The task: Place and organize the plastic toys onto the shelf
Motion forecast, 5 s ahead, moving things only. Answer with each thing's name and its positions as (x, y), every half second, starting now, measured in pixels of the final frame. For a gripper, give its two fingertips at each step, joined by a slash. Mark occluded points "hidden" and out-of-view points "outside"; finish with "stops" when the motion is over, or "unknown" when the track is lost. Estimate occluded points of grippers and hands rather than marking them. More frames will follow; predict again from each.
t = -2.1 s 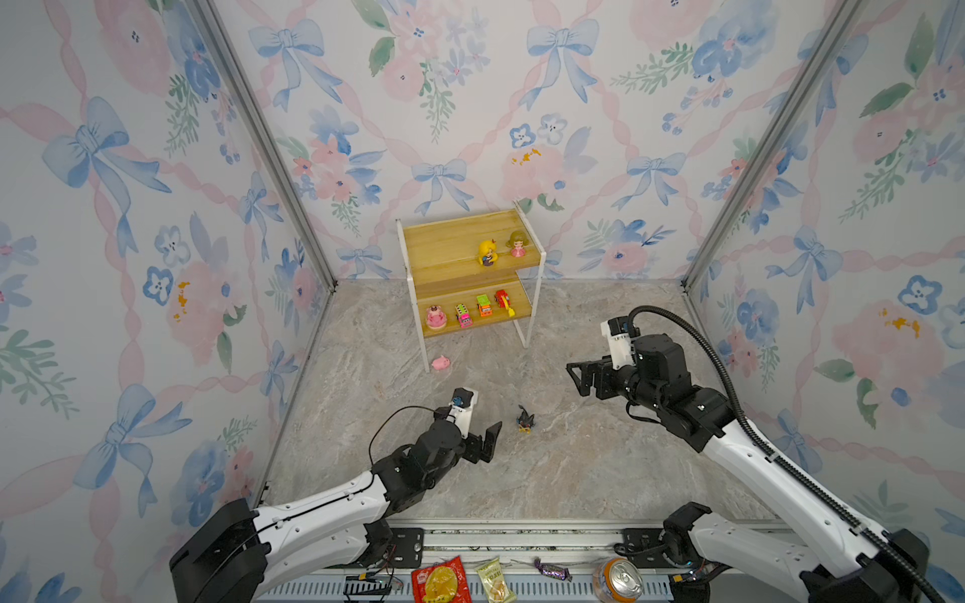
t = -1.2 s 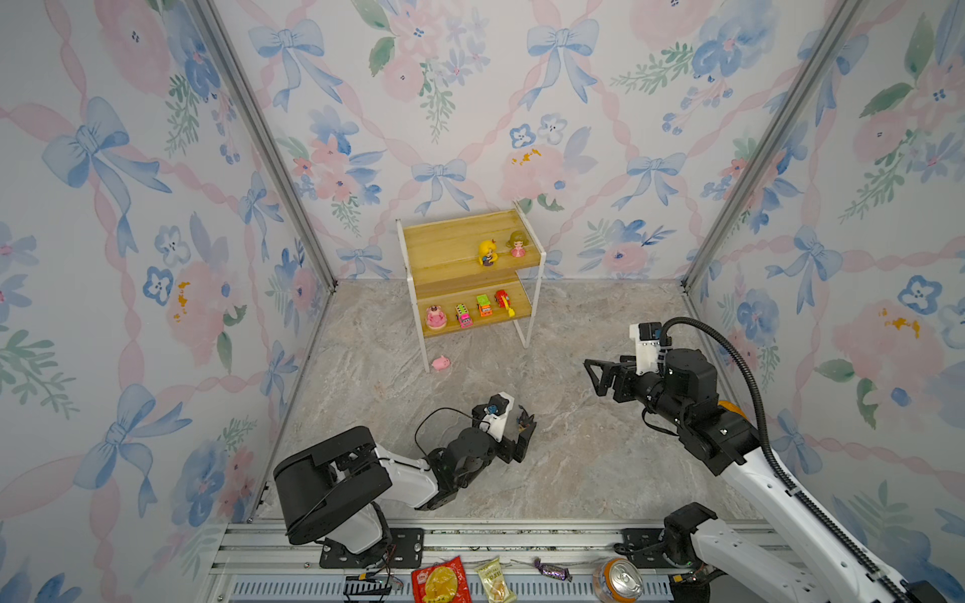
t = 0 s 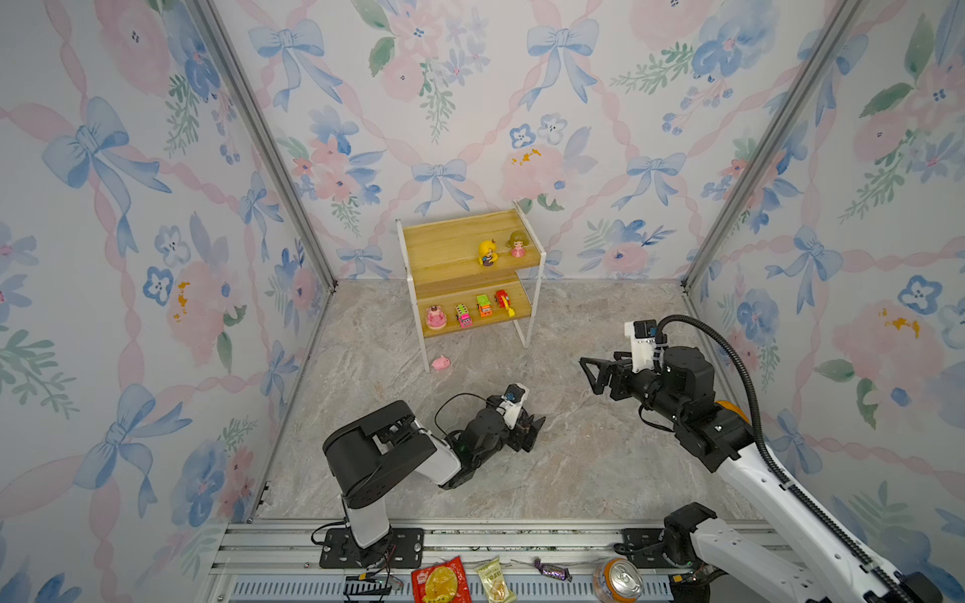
black and yellow figurine: (525, 419) (525, 419) (526, 419) (524, 414) (523, 413) (523, 413) (524, 410) (528, 394) (533, 393) hidden hidden
robot's left gripper: (515, 398)/(545, 420) (515, 398)/(542, 416) (519, 399)/(539, 413) (518, 392)/(538, 404) (516, 392)/(539, 406) (515, 400)/(535, 411) (522, 401)/(533, 407) (530, 374)/(541, 379) (522, 371)/(542, 382) (526, 380)/(546, 396) (520, 385)/(537, 402)

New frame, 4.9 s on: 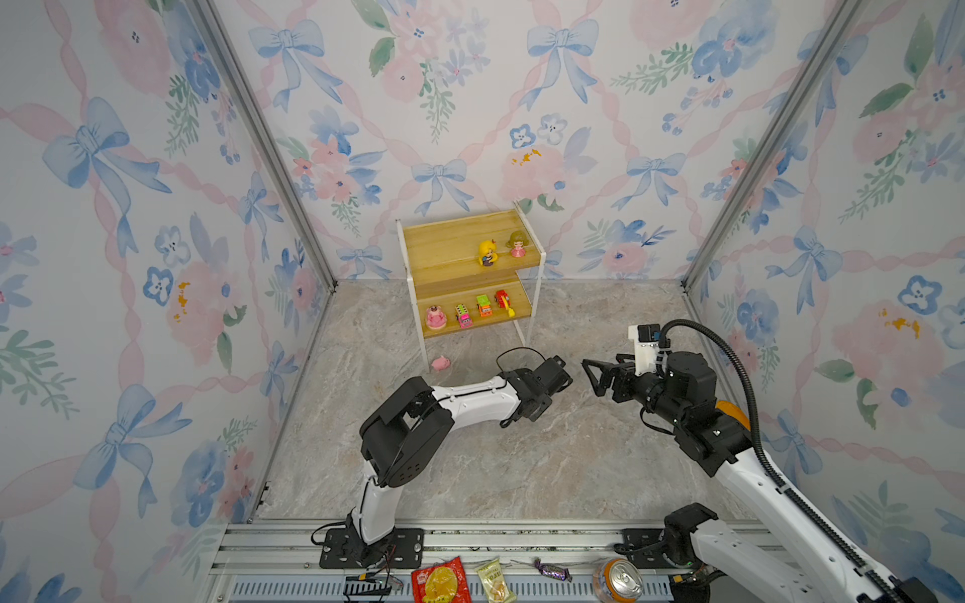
black and yellow figurine: hidden hidden hidden hidden (510, 295) (467, 253) stops
robot's left gripper: (519, 384)/(537, 401) (522, 390)/(537, 406) (524, 390)/(533, 399) (538, 353)/(551, 361) (507, 292)/(523, 299) (461, 249)/(478, 256) stops
robot's right gripper: (584, 362)/(616, 357) (584, 362)/(616, 357) (585, 362)/(617, 357) (588, 360)/(620, 356) (590, 360)/(621, 355) (590, 360)/(622, 355) (585, 358)/(617, 353) (554, 374)/(584, 350) (544, 372)/(574, 345) stops

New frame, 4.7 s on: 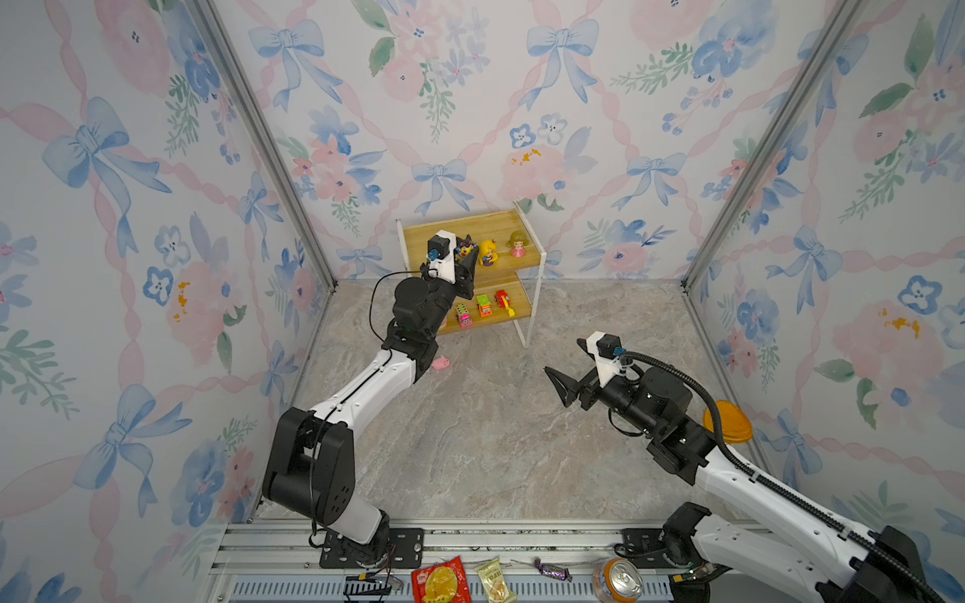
robot's left gripper: (461, 243)/(476, 248) (459, 243)/(478, 249) (454, 239)/(483, 249) (451, 233)/(485, 246) (428, 215)/(475, 230) (346, 255)/(398, 247) (354, 326)/(395, 311) (358, 336)/(396, 322) (389, 385)/(420, 372) (424, 393)/(435, 385) (445, 376)/(446, 375)
robot's right gripper: (547, 368)/(577, 342) (547, 367)/(577, 342) (546, 368)/(575, 343) (545, 365)/(575, 340) (542, 359)/(572, 333) (474, 410)/(498, 380) (448, 393)/(469, 368) (440, 383)/(459, 362) (465, 395)/(488, 371) (503, 403)/(527, 382) (518, 400)/(544, 380)

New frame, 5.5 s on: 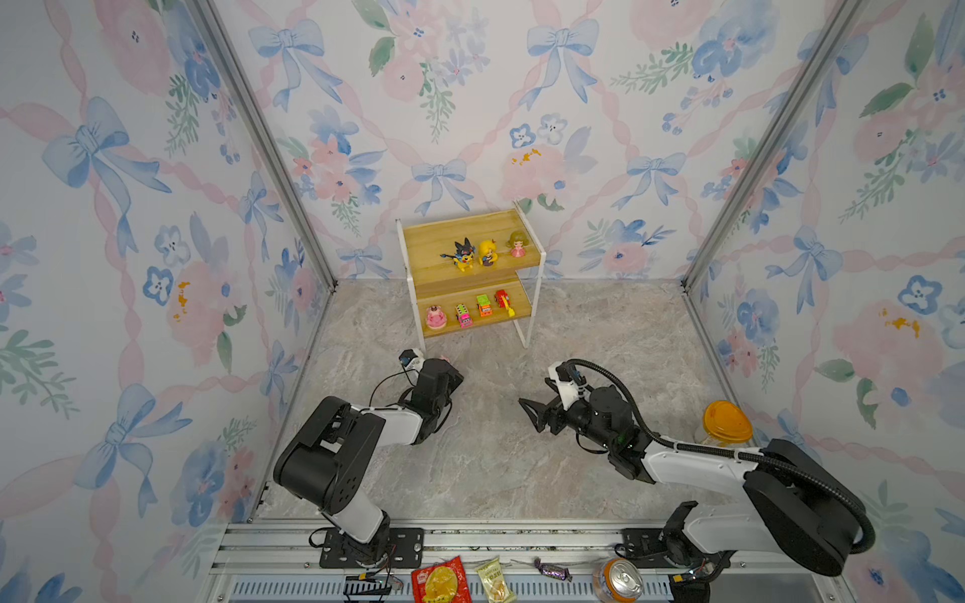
robot's left gripper: (451, 368)/(451, 367) (446, 358)/(446, 358) (442, 357)/(442, 356) (444, 357)/(445, 356) (444, 367)/(445, 366) (434, 378)/(435, 377) (419, 386)/(420, 385) (394, 370)/(418, 352) stops
robot's right gripper: (521, 400)/(545, 381) (520, 399)/(544, 380) (520, 398)/(543, 379) (520, 399)/(542, 379) (519, 400)/(541, 381) (517, 404)/(539, 385) (477, 417)/(500, 394) (436, 390)/(465, 369) (433, 382)/(462, 364) (431, 378)/(460, 362) (433, 373)/(454, 362)

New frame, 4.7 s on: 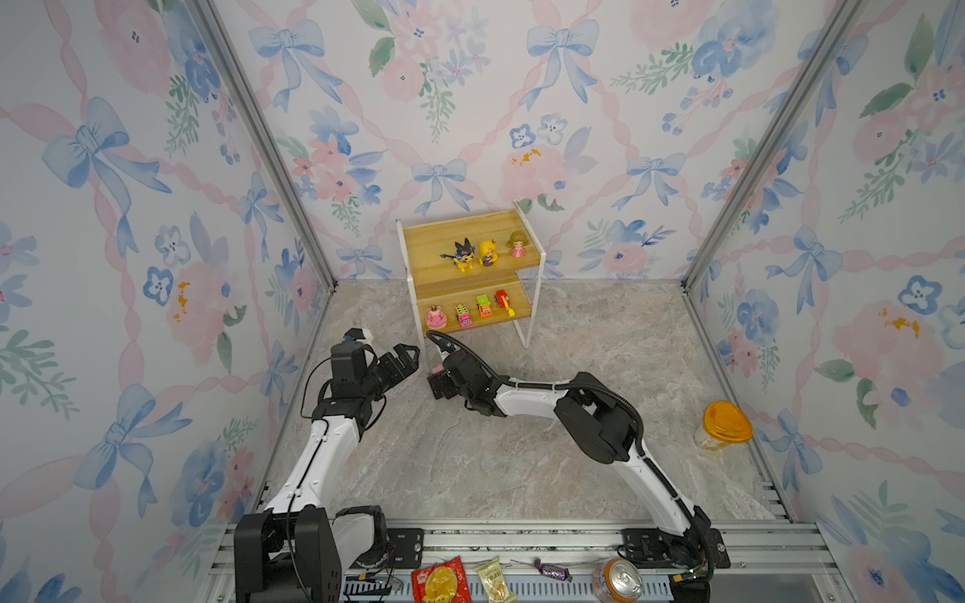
small pink toy: (440, 372) (445, 367) (446, 366) (446, 366) hidden hidden (469, 390) (475, 414) (480, 429) stops
robot's left gripper: (391, 369)/(417, 350) (389, 367)/(414, 348) (388, 366)/(413, 347) (389, 369)/(413, 349) (388, 368)/(411, 348) (387, 368)/(410, 348) (387, 368)/(409, 348) (387, 368)/(409, 348) (393, 371)/(417, 352) (432, 386)/(463, 378) (465, 420)/(488, 419)
robot's right gripper: (430, 375)/(460, 360) (439, 373)/(455, 364) (470, 400)/(486, 391) (438, 396)/(462, 384) (439, 364)/(462, 360) (441, 362)/(453, 360) (462, 387)/(471, 384) (475, 430)/(483, 423) (485, 430)/(505, 411) (511, 417)/(530, 406) (530, 406)/(549, 401)

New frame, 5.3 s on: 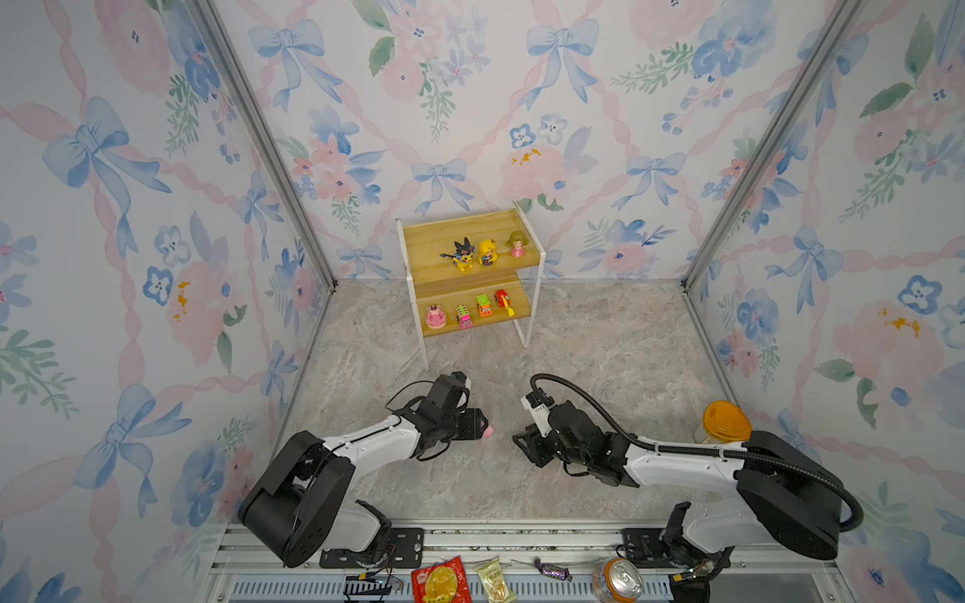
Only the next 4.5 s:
small pink toy: (485, 430) (483, 427) (481, 424) hidden hidden hidden hidden (498, 350) (468, 285) hidden
robot's left gripper: (470, 425)/(487, 424) (474, 422)/(487, 422) (472, 423)/(483, 422) (461, 418)/(490, 422) (469, 411)/(491, 418) (473, 418)/(493, 426) (481, 421)/(489, 424) (494, 373)/(501, 375) (459, 275)/(467, 275) (444, 264)/(452, 262)
robot's right gripper: (514, 439)/(526, 430) (491, 438)/(501, 432) (489, 417)/(498, 413) (505, 404)/(518, 398) (523, 399)/(536, 393) (527, 399)/(539, 392) (530, 401)/(543, 394) (536, 398)/(549, 391) (543, 398)/(556, 389) (547, 398)/(560, 389)

